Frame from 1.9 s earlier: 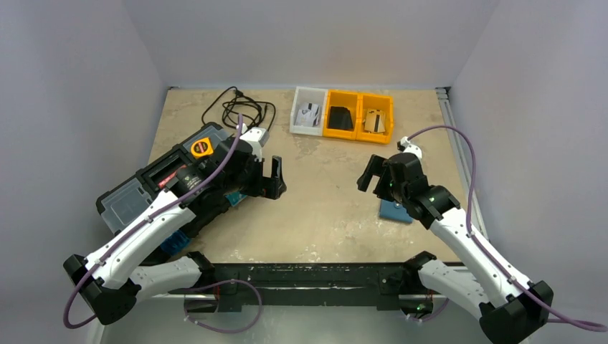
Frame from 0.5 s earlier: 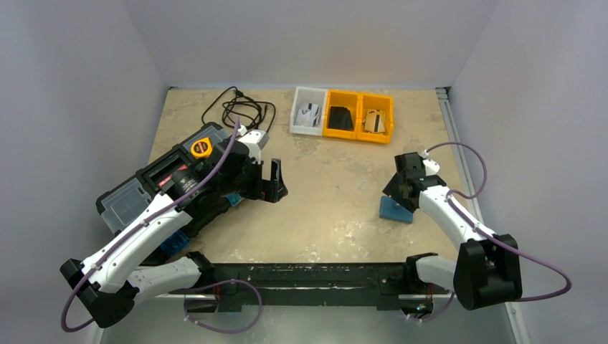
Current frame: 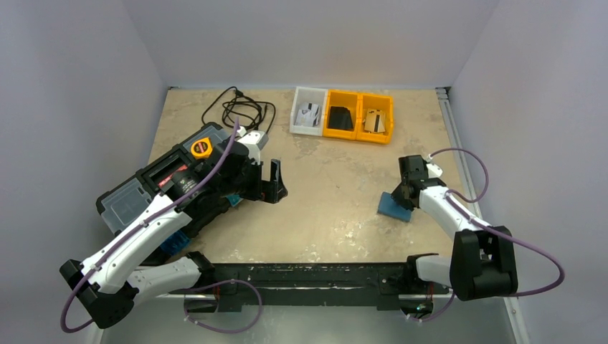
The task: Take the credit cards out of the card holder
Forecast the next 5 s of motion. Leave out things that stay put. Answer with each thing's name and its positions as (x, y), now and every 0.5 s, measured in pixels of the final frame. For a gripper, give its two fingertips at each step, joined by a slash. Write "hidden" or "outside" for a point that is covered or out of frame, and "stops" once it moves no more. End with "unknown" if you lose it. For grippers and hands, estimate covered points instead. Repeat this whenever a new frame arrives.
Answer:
blue card holder: (395, 207) (362, 216) (329, 217) (329, 213) (339, 203) (347, 188) (334, 200) (329, 215) (329, 218) (332, 215) (324, 228)
robot's left gripper: (259, 187)/(287, 192) (260, 198)/(287, 202) (275, 213)/(295, 215) (288, 222)/(298, 223) (292, 223)/(299, 224) (293, 224)/(301, 225) (293, 219)/(303, 220) (298, 214)/(311, 217) (307, 210)/(316, 213) (317, 207)/(318, 207) (300, 230)/(300, 229)
robot's right gripper: (397, 200)/(400, 202) (365, 208)/(366, 209) (328, 205)/(329, 206) (332, 205)/(332, 206) (347, 193)/(347, 194) (366, 193)/(366, 193) (336, 195)/(337, 196) (329, 201)/(330, 201) (325, 202)/(326, 202) (316, 201)/(329, 202) (324, 205)/(340, 209)

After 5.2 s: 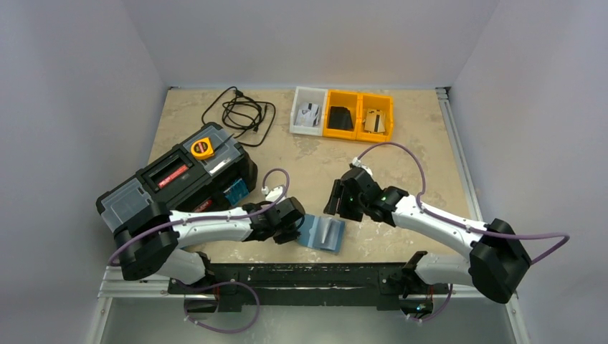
blue card holder: (320, 233) (327, 231) (333, 229) stops
robot's left gripper: (297, 236)/(298, 236) (304, 236)/(305, 236) (312, 235)/(313, 234) (314, 235)/(314, 234) (314, 238)/(318, 236) (296, 239)/(305, 234) (314, 233)/(315, 233) (320, 233)/(321, 233) stops
robot's right gripper: (325, 210)/(340, 214) (328, 213)/(338, 216) (333, 222)/(345, 225) (333, 224)/(346, 228) (326, 222)/(339, 225) (315, 219)/(328, 223) (305, 215)/(320, 221) (311, 213)/(328, 220) (330, 218)/(349, 225) (336, 225)/(354, 232) (333, 224)/(351, 230)

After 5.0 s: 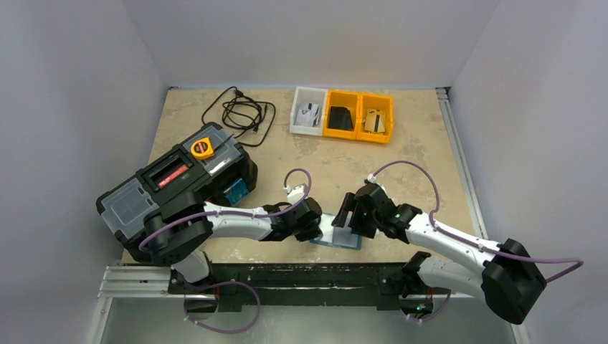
black credit card: (347, 234) (339, 227) (337, 228) (332, 231) (332, 231) (332, 231) (332, 231) (332, 231) (332, 231) (328, 231) (322, 230)
robot's left gripper: (321, 234)/(321, 234) (321, 235)/(321, 234) (319, 235)/(320, 235) (310, 237)/(311, 237) (311, 236)/(314, 236) (315, 237)/(316, 237) (310, 238)/(310, 238) (311, 238)/(311, 238) (312, 237)/(313, 237) (313, 237)/(313, 237) (300, 238)/(301, 238)
robot's right gripper: (333, 223)/(351, 230) (326, 216)/(344, 223) (325, 215)/(342, 223) (320, 220)/(340, 228) (319, 218)/(340, 227) (321, 219)/(341, 228) (329, 222)/(344, 228) (326, 223)/(341, 229) (322, 223)/(339, 229) (317, 222)/(333, 230) (308, 220)/(324, 227)

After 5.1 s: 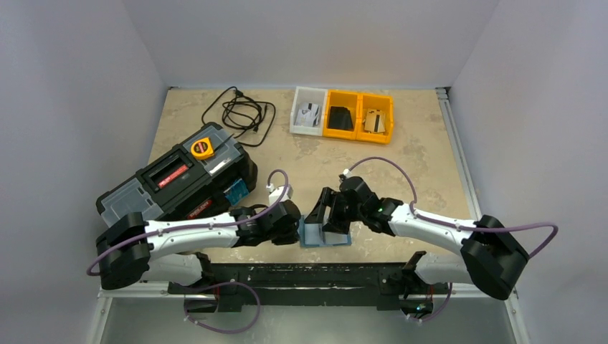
robot's right gripper: (306, 221)/(322, 228) (304, 221)/(320, 228) (314, 226)/(324, 231) (316, 226)/(324, 229) (319, 226)/(324, 228) (321, 228)/(322, 228) (325, 226)/(326, 227) stops

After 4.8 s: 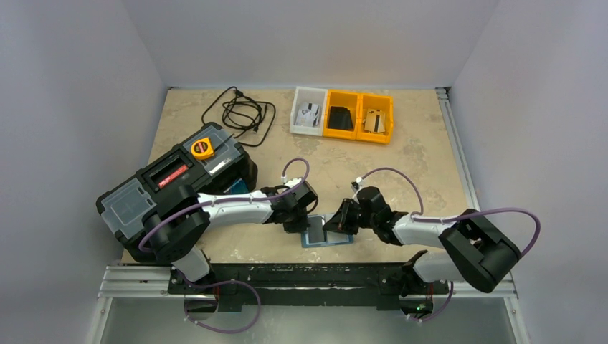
black credit card: (316, 229) (322, 228) (325, 228) (326, 228) (326, 228) (331, 226) (337, 211) (340, 156) (342, 121) stops
robot's left gripper: (305, 231)/(305, 231) (305, 231)/(305, 231) (302, 231)/(305, 231) (318, 229)/(318, 229) (318, 231)/(318, 231) (317, 231)/(318, 231) (312, 231)/(313, 231) (293, 211)/(305, 212) (277, 212)/(292, 214) (275, 213)/(291, 215) (285, 213)/(302, 216)
robot's right gripper: (324, 226)/(324, 227) (331, 225)/(332, 226) (333, 225)/(334, 226) (333, 225)/(334, 226) (329, 224)/(333, 225) (333, 223)/(333, 224) (340, 216)/(341, 216) (345, 164)/(346, 164) (344, 109)/(345, 109) (346, 105)/(348, 107) (350, 108)/(365, 116)

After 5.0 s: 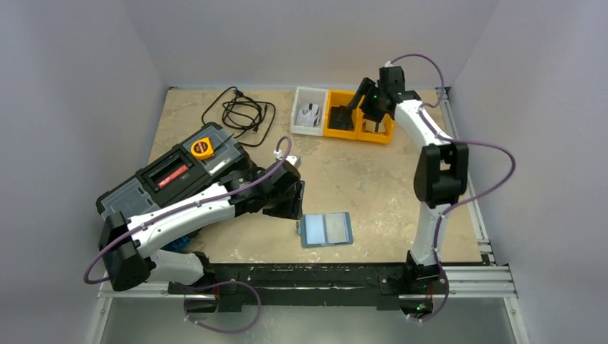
robot's left gripper: (285, 213)/(301, 216) (322, 221)/(337, 226) (331, 228)/(344, 234) (332, 229)/(340, 233) (324, 229)/(325, 229) (320, 225)/(320, 225) (314, 226)/(319, 227) (292, 219)/(300, 219) (301, 224)/(308, 224) (324, 227)/(334, 231) (323, 232)/(333, 237)
robot's right gripper: (350, 107)/(364, 116) (363, 165)/(379, 175) (365, 182)/(380, 191) (367, 186)/(382, 195) (363, 201)/(375, 208) (338, 214)/(345, 216) (323, 218)/(329, 220) (305, 224)/(311, 225) (310, 215)/(317, 217) (347, 203)/(354, 207) (351, 205)/(358, 208)

